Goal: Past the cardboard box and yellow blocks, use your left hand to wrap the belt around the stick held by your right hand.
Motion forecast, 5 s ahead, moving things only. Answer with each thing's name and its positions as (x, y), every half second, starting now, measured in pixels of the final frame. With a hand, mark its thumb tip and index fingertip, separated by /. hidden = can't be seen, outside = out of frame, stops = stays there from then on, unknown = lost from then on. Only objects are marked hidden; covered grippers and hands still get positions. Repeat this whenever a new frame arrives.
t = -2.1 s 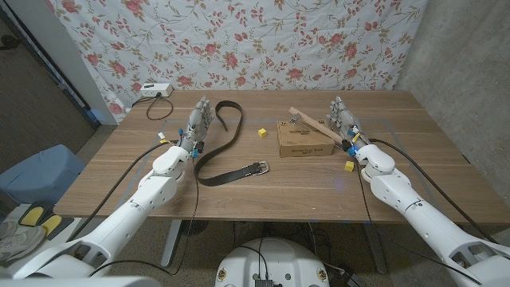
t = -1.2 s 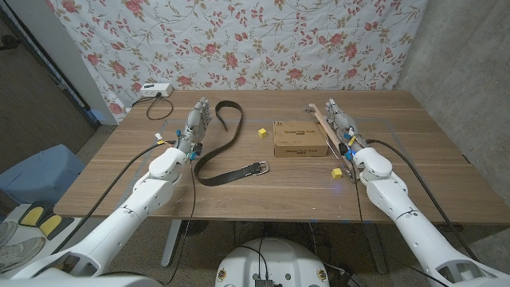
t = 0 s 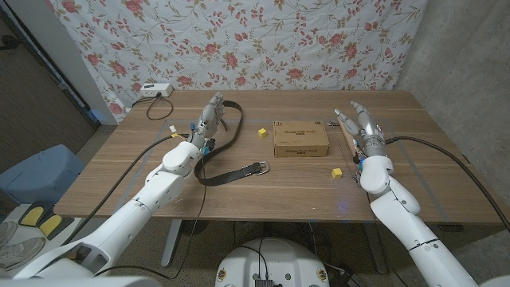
left hand: (222, 106)/(220, 93) (228, 104)/(227, 92) (233, 104)/(233, 91) stops
right hand: (335, 110)/(351, 102) (347, 121)/(367, 112) (354, 132)/(377, 123) (357, 142)/(381, 134) (357, 149)/(379, 140) (356, 154)/(376, 145) (354, 157)/(373, 148) (353, 160)/(369, 148) stops

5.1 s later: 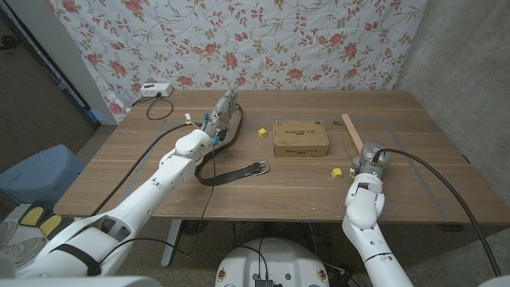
wooden clip hanger: (356, 145) (358, 130) (352, 115) (347, 100) (329, 90) (314, 91) (308, 92) (307, 91) (308, 93) (311, 96) (314, 97)
left hand: (237, 104)/(236, 88) (236, 103)/(235, 88) (232, 102)/(231, 88) (227, 102)/(226, 89) (227, 98)/(219, 93) (225, 99)/(209, 96) (219, 103)/(202, 99) (213, 103)/(197, 101) (211, 107)/(192, 107) (211, 111)/(190, 115) (217, 114)/(196, 118)
right hand: (355, 160)/(366, 147) (358, 145)/(369, 135) (354, 134)/(367, 124) (351, 123)/(365, 113) (335, 114)/(348, 104) (322, 113)/(334, 101) (318, 113)/(330, 101) (318, 113)/(329, 101) (320, 113)/(330, 101) (322, 115)/(333, 103) (325, 117)/(335, 105)

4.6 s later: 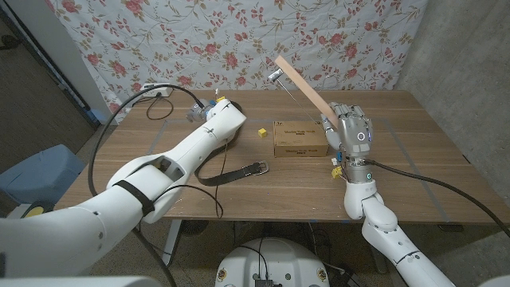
dark leather belt: (226, 148) (226, 148) (226, 148) (226, 148) (226, 148) (226, 148) (224, 148) (226, 146) (230, 142) (240, 142) (249, 142)
wooden clip hanger: (312, 96) (314, 98) (317, 98) (316, 97) (316, 96) (317, 96) (319, 96) (312, 93) (305, 89) (299, 87) (293, 86)
left hand: (211, 112)/(190, 116) (218, 115)/(197, 119) (223, 119)/(204, 121) (224, 121)/(208, 122) (222, 120)/(210, 121) (220, 118)/(212, 118) (218, 112)/(210, 110) (219, 98)/(203, 95) (222, 88)/(209, 83) (241, 75)/(231, 67) (259, 61)/(252, 51)
right hand: (323, 116)/(333, 104) (326, 117)/(336, 105) (328, 118)/(338, 106) (328, 117)/(339, 105) (328, 116)/(339, 104) (329, 115)/(340, 104) (330, 114)/(340, 103) (324, 112)/(334, 100) (317, 108)/(327, 96) (310, 104)/(321, 93) (304, 102)/(315, 91)

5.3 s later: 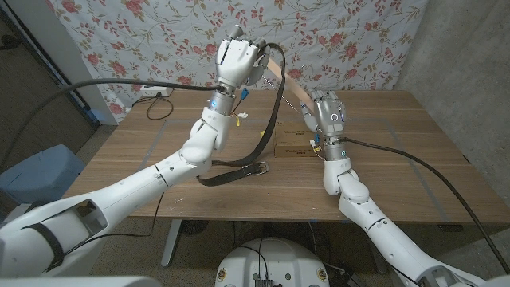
dark leather belt: (253, 140) (258, 133) (257, 126) (247, 125) (237, 123) (228, 122) (236, 125) (244, 128) stops
wooden clip hanger: (293, 87) (290, 89) (283, 90) (280, 91) (277, 91) (274, 92) (266, 127) (258, 163) stops
left hand: (266, 52)/(260, 40) (278, 35)/(272, 26) (277, 19)/(269, 10) (267, 19)/(261, 10) (258, 18)/(252, 10) (249, 18)/(243, 10) (245, 26)/(239, 19) (241, 35)/(235, 29) (234, 37)/(226, 30) (230, 37)/(222, 30) (231, 36)/(222, 29)
right hand: (302, 103)/(313, 92) (300, 107)/(311, 96) (297, 108)/(307, 96) (295, 109)/(305, 96) (294, 109)/(303, 96) (292, 110)/(300, 96) (300, 96)/(306, 87) (308, 82)/(312, 77) (281, 92)/(292, 83) (280, 108)/(299, 94) (275, 130)/(293, 118)

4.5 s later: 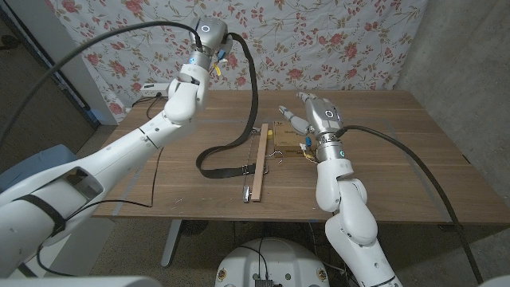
dark leather belt: (241, 128) (241, 128) (241, 128) (241, 128) (242, 128) (242, 128) (242, 128) (229, 131) stops
wooden clip hanger: (258, 163) (258, 163) (258, 163) (258, 163) (258, 163) (258, 163) (258, 163) (255, 161) (253, 161) (255, 146) (258, 131)
right hand: (280, 108)/(299, 94) (275, 130)/(293, 118) (269, 153)/(287, 141) (264, 167)/(280, 153) (264, 172)/(280, 158) (256, 176)/(271, 160) (250, 181)/(264, 163) (254, 173)/(261, 160) (257, 170)/(264, 156) (265, 158)/(271, 145) (272, 145)/(277, 133)

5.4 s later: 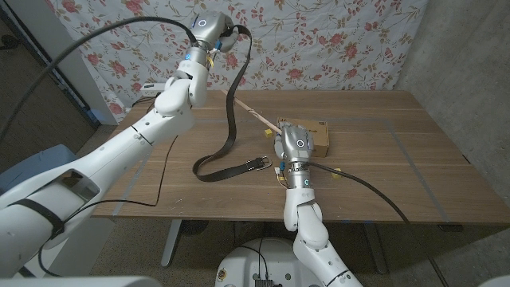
dark leather belt: (230, 129) (232, 131) (234, 132) (235, 132) (234, 129) (229, 127) (231, 126) (234, 124) (239, 116) (249, 104) (261, 99)
wooden clip hanger: (260, 119) (259, 115) (259, 111) (257, 109) (250, 111) (243, 115) (246, 101) (257, 84) (266, 67) (277, 54) (290, 49)
left hand: (237, 30)/(230, 23) (241, 35)/(235, 28) (246, 40)/(241, 32) (246, 42)/(241, 34) (231, 32)/(226, 25) (222, 28)/(216, 22) (214, 34)/(207, 28) (207, 44)/(200, 39) (216, 63)/(210, 58) (229, 81)/(223, 75) (238, 93)/(232, 86)
right hand: (278, 136)/(283, 124) (277, 130)/(281, 118) (276, 124)/(278, 112) (276, 120)/(277, 108) (276, 125)/(278, 112) (269, 130)/(273, 116) (274, 122)/(280, 108) (281, 109)/(292, 96) (284, 94)/(298, 82) (291, 80)/(306, 70) (301, 75)/(316, 66)

